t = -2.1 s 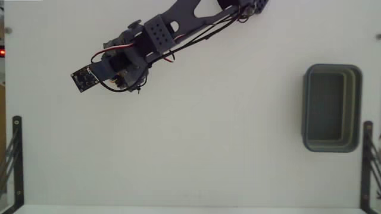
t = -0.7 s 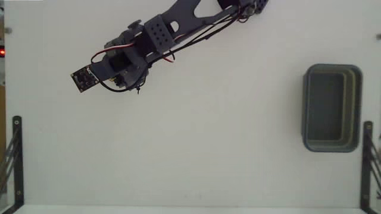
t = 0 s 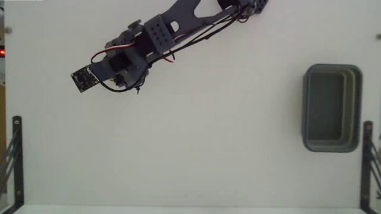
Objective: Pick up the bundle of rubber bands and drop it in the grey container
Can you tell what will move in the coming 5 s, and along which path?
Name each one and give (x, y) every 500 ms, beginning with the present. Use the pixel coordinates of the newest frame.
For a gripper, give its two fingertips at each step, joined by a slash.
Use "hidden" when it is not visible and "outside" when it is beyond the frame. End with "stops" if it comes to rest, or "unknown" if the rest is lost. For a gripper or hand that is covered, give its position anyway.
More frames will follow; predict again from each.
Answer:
bundle of colorful rubber bands: (118, 75) (118, 75) (118, 75) (118, 75) (118, 75) (117, 75) (114, 75) (110, 75) (107, 75) (105, 75) hidden
gripper: (105, 80)/(118, 74) (105, 80)/(116, 75) (105, 80)/(114, 76) (105, 80)/(114, 76) (105, 80)/(114, 76) (103, 80)/(112, 75) (101, 80)/(111, 75) (97, 80)/(107, 75) (96, 79)/(106, 75) (94, 79)/(104, 74) (100, 88)/(110, 83)

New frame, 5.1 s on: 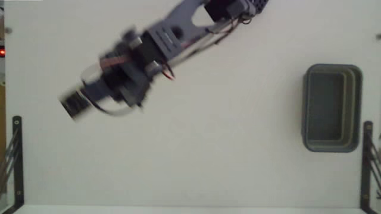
bundle of colorful rubber bands: hidden hidden (240, 150) (272, 143) (326, 131) (344, 119) (344, 119) (333, 117) (323, 115) hidden hidden
gripper: (106, 96)/(115, 90) (150, 133)/(157, 124) (218, 158)/(220, 147) (288, 156)/(285, 145) (337, 135)/(331, 125) (356, 124)/(348, 115) (356, 124)/(348, 115) (356, 124)/(348, 115) (358, 122)/(320, 77) stops

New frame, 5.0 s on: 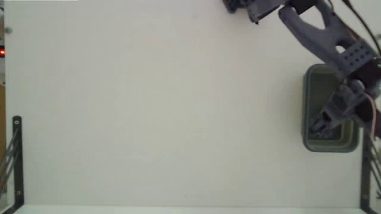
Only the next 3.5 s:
gripper: (358, 122)/(320, 77) (358, 122)/(320, 77) (357, 122)/(319, 76) (350, 121)/(313, 74) (326, 120)/(297, 70) (300, 114)/(280, 62) (277, 104)/(266, 52) (261, 95)/(258, 45)

